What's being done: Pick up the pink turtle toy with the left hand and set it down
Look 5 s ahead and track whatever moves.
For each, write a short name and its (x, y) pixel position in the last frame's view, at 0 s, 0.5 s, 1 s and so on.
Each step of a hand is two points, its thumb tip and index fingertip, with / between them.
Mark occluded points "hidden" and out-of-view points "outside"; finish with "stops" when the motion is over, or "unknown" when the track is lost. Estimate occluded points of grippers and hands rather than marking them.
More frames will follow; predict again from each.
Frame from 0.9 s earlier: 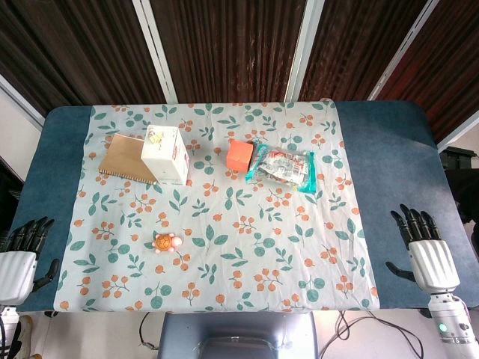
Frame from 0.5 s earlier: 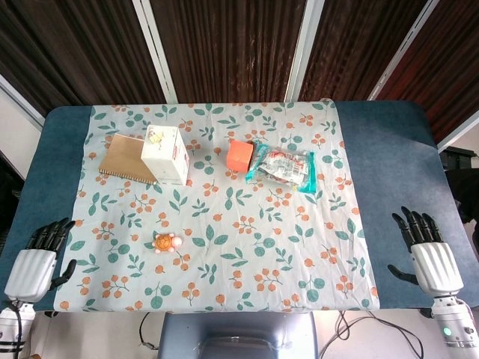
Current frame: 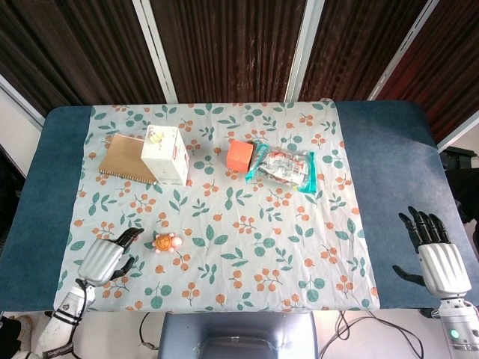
pink and orange turtle toy: (166, 242) (166, 242) (166, 242) (168, 240) (170, 240) (176, 237) (180, 235) (179, 236) (177, 233) (173, 230) (170, 231)
left robot hand: (132, 258)/(143, 230) (152, 257)/(163, 233) (156, 251)/(164, 234) (161, 247)/(166, 233) (162, 246)/(166, 234) (164, 249)/(172, 231) (173, 246)/(184, 226) (177, 243)/(183, 229) (177, 239)/(182, 227) (174, 236)/(178, 224) (169, 238)/(180, 219)
right robot hand: (393, 266)/(399, 214) (397, 266)/(405, 213) (400, 266)/(410, 212) (402, 265)/(412, 212) (401, 266)/(411, 212) (401, 267)/(410, 213) (401, 267)/(410, 213) (401, 267)/(411, 213) (401, 268)/(410, 214) stops

